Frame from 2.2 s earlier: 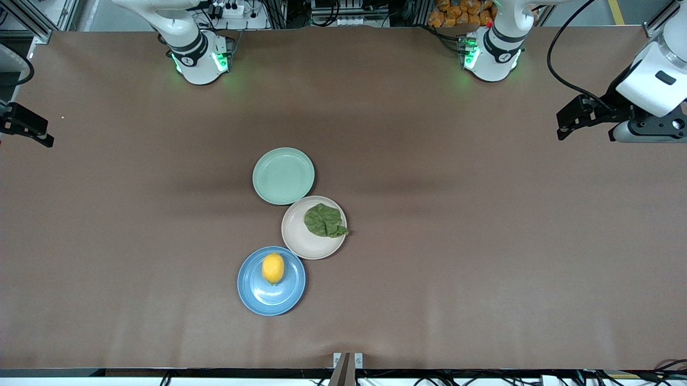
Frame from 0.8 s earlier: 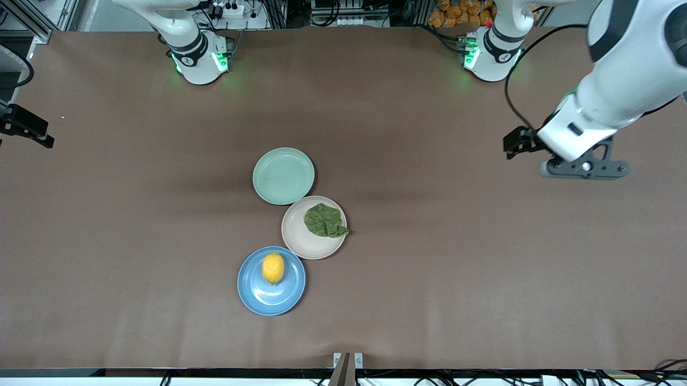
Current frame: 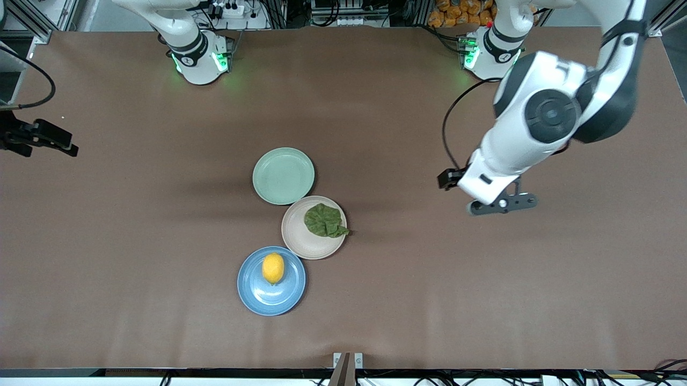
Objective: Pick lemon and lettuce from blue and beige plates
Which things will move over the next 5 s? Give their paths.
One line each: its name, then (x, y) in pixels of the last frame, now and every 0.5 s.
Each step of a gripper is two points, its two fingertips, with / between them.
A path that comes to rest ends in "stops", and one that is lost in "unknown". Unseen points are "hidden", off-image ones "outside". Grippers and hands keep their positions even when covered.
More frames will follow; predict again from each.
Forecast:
robot's left gripper: (447, 188)/(483, 182) (413, 203)/(444, 190) (380, 217)/(408, 201) (354, 230)/(382, 218) (335, 233)/(362, 224) (324, 236)/(350, 229) (325, 238)/(351, 231) (321, 235)/(347, 228) (310, 226)/(336, 219) stops
robot's right gripper: (33, 153)/(75, 152) (63, 160)/(102, 162) (114, 175)/(151, 177) (172, 200)/(205, 205) (225, 223)/(255, 229) (250, 238)/(277, 246) (256, 252)/(283, 259) (253, 263)/(280, 270) (259, 264)/(286, 270) (264, 267)/(282, 271) (253, 263)/(273, 267)

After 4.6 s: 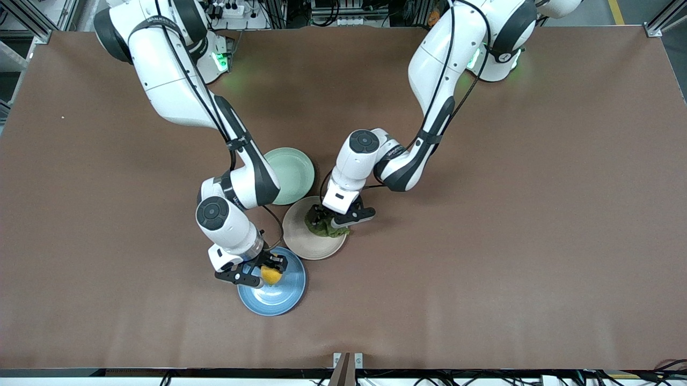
yellow lemon: (272, 272) (258, 268) (210, 261) (172, 247) (160, 235) (148, 223) (153, 215) (158, 210) stops
green lettuce leaf: (325, 221) (327, 221) (327, 221) (324, 221) (331, 220) (339, 220) (366, 221) (405, 222) (455, 226) (489, 234) (494, 240)
robot's left gripper: (314, 227)/(339, 221) (315, 227)/(340, 221) (317, 228)/(338, 222) (327, 228)/(330, 227) (333, 226)/(333, 226) (338, 221)/(339, 221) (365, 220)/(366, 220) (412, 234)/(413, 234) (461, 239)/(462, 239) (498, 241)/(499, 240) (499, 247)/(520, 239)
robot's right gripper: (263, 267)/(282, 271) (250, 262)/(269, 266) (199, 259)/(220, 258) (160, 244)/(181, 242) (144, 228)/(164, 225) (136, 222)/(156, 220) (146, 212)/(164, 212) (149, 210)/(167, 212) (147, 212)/(174, 213) (130, 212)/(159, 213) (110, 200)/(141, 203)

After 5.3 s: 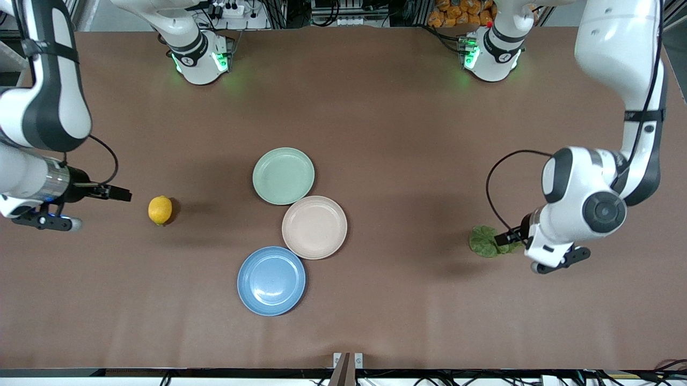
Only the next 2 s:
robot's left gripper: (500, 240)/(530, 228) (514, 210)/(543, 198) (523, 199)/(555, 187) (546, 179)/(586, 172) (561, 146)/(607, 144)
robot's right gripper: (97, 192)/(129, 197) (67, 184)/(104, 189) (42, 170)/(81, 174) (30, 161)/(71, 165) (25, 154)/(68, 158)

